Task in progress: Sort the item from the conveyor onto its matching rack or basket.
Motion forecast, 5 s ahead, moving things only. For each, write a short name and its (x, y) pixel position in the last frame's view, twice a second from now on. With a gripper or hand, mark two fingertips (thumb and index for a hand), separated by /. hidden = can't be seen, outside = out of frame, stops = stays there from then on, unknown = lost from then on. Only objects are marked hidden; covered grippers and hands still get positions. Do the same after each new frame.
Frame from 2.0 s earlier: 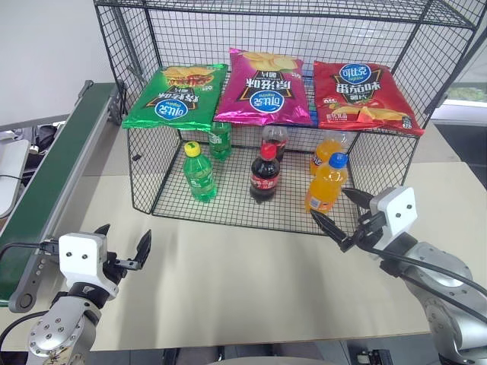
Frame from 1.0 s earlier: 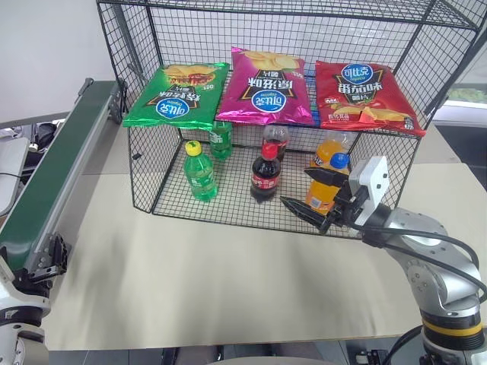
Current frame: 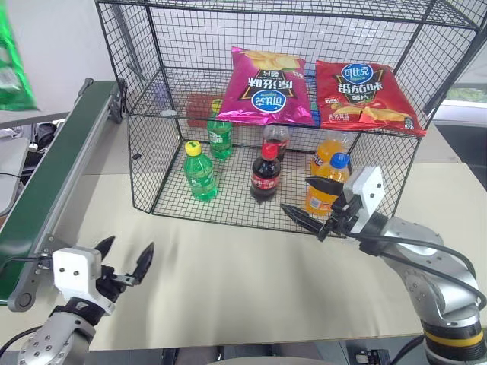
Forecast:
green chip bag: (5, 62) (72, 93) (79, 120) (66, 150) (50, 185) (34, 218) (19, 248) (11, 261) (15, 253) (55, 198) (76, 139)
left gripper: (115, 236)/(153, 243) (116, 229)/(155, 237) (107, 234)/(148, 239) (55, 233)/(104, 230) (23, 246)/(60, 237) (9, 258)/(24, 249) (0, 272)/(0, 264) (0, 277)/(0, 269) (0, 270)/(2, 263) (27, 186)/(30, 172) (64, 118)/(68, 106)
right gripper: (280, 204)/(305, 179) (284, 210)/(310, 186) (281, 210)/(306, 185) (270, 200)/(293, 170) (263, 199)/(284, 165) (258, 200)/(277, 165) (255, 200)/(273, 163) (254, 196)/(274, 160) (254, 202)/(273, 167) (254, 186)/(279, 154) (259, 159)/(289, 122)
human hand: outside (58, 100)/(65, 110) (27, 119)/(45, 136) outside outside outside outside outside outside outside outside

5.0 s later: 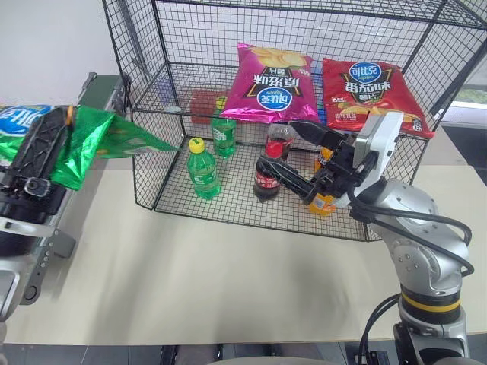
green chip bag: (76, 139) (117, 103) (147, 55) (153, 40) (163, 40) (157, 45) (151, 46) (150, 61) (155, 86) (172, 92) (177, 87)
pink chip bag: (272, 85) (274, 83) (275, 82) (275, 82) (278, 81) (278, 81) (279, 81) stops
left gripper: (64, 118)/(68, 106) (107, 68)/(111, 58) (139, 8)/(143, 0) (133, 0)/(137, 0) (148, 1)/(152, 0) (149, 4)/(153, 0) (151, 8)/(155, 0) (161, 41)/(166, 33) (163, 88)/(169, 82) (173, 106)/(180, 100) (181, 98)/(188, 93)
right gripper: (259, 159)/(289, 122) (266, 146)/(297, 111) (270, 138)/(304, 105) (270, 137)/(305, 105) (266, 141)/(300, 109) (265, 142)/(299, 111) (264, 142)/(298, 113) (263, 150)/(296, 120) (261, 154)/(294, 123) stops

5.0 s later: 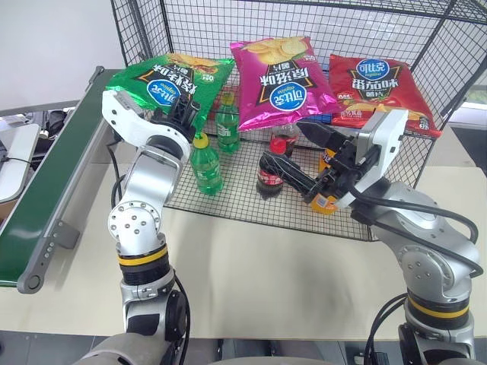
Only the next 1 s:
green chip bag: (177, 87) (189, 91) (186, 94)
left gripper: (181, 98)/(188, 93) (190, 97)/(199, 88) (192, 122)/(203, 113)

